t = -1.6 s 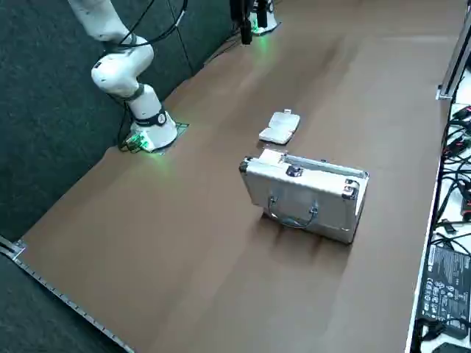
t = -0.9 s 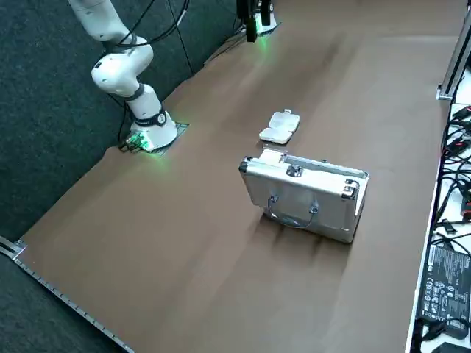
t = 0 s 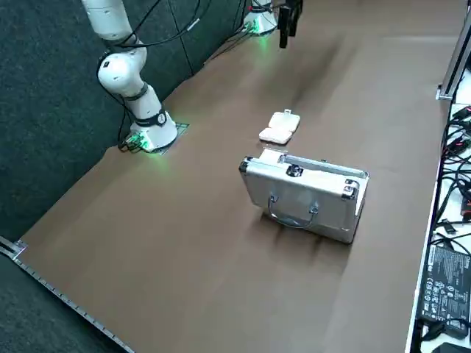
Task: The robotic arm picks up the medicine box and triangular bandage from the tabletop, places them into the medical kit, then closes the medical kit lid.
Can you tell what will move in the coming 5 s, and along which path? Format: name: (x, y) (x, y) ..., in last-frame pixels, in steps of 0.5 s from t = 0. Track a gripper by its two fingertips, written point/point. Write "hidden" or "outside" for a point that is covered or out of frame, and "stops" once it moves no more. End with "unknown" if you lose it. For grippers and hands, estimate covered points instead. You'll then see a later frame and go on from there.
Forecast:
white plastic medicine box: (280, 127) (280, 127) (280, 127) (280, 127) (279, 127) (278, 128) (278, 128) (283, 126) (288, 125) (291, 126) (289, 140)
gripper: (284, 47)/(293, 37) (295, 64)/(306, 57) (297, 90)/(308, 86) (293, 106)/(302, 103) (286, 114)/(294, 112) (286, 114)/(290, 113) (287, 112)/(287, 112) (294, 94)/(294, 94) (299, 81)/(299, 81) (298, 100)/(298, 100) (292, 122)/(292, 122)

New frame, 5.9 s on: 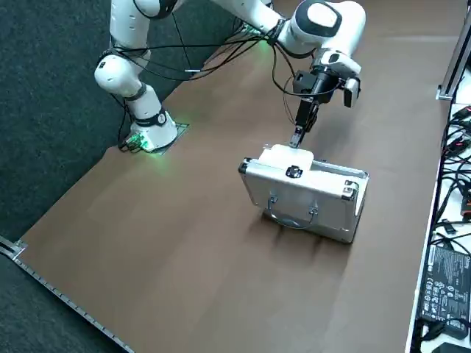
white plastic medicine box: (286, 166) (289, 171) (292, 176) (294, 179) (295, 179) (297, 179) (299, 179) stops
gripper: (294, 146)/(294, 146) (297, 154)/(297, 155) (297, 163)/(297, 163) (292, 167)/(295, 169) (294, 160)/(299, 165) (289, 157)/(296, 158) (286, 162)/(298, 157) (290, 156)/(304, 149) (291, 151)/(306, 143) (299, 134)/(311, 123) (298, 136)/(309, 126)

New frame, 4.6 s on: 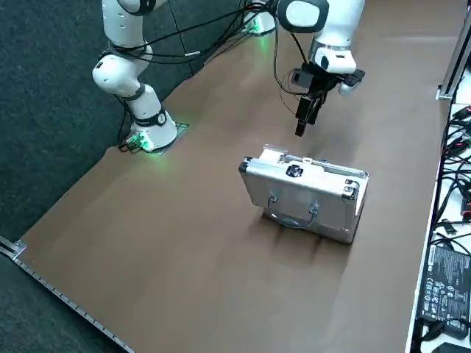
white bandage in clear packet: (270, 158) (270, 158) (270, 158) (270, 158) (270, 158) (270, 158) (276, 152) (296, 134) (310, 129) (319, 140) (321, 162)
gripper: (299, 134)/(311, 123) (298, 137)/(308, 127) (292, 145)/(299, 140) (284, 149)/(289, 146) (283, 149)/(288, 147) (283, 150)/(285, 149) (287, 145)/(288, 145) (301, 119)/(301, 119) (314, 106)/(314, 106) (322, 125)/(322, 125) (327, 156)/(327, 156)

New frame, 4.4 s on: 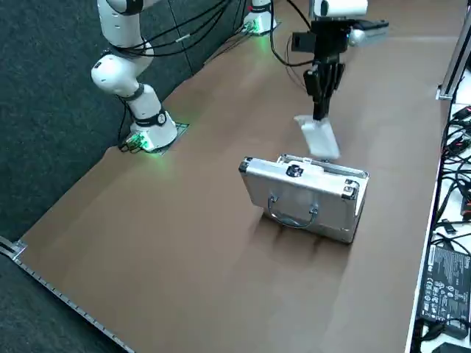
white bandage in clear packet: (319, 137) (321, 159) (323, 180) hidden hidden hidden hidden hidden hidden hidden hidden
gripper: (319, 118)/(320, 118) (328, 153)/(328, 153) (325, 165)/(325, 164) (321, 175)/(322, 175) (323, 176)/(323, 176) (319, 180)/(320, 180) (319, 182)/(319, 182) (323, 182)/(324, 181) (333, 177)/(335, 175) (329, 173)/(343, 166) (318, 147)/(332, 137)

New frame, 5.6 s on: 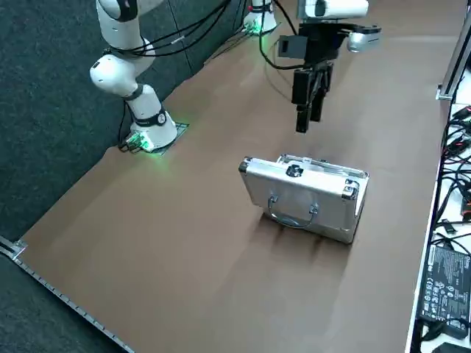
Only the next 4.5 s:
silver medical kit lid: (299, 195) (299, 195) (304, 190) (310, 184) (315, 179) stops
gripper: (300, 131)/(313, 121) (278, 161)/(284, 156) (272, 189)/(273, 188) (297, 171)/(298, 170) (315, 143)/(315, 143) (314, 128)/(314, 128) (311, 99)/(312, 96) (300, 66)/(310, 51) (281, 35)/(295, 18) (252, 38)/(269, 21)

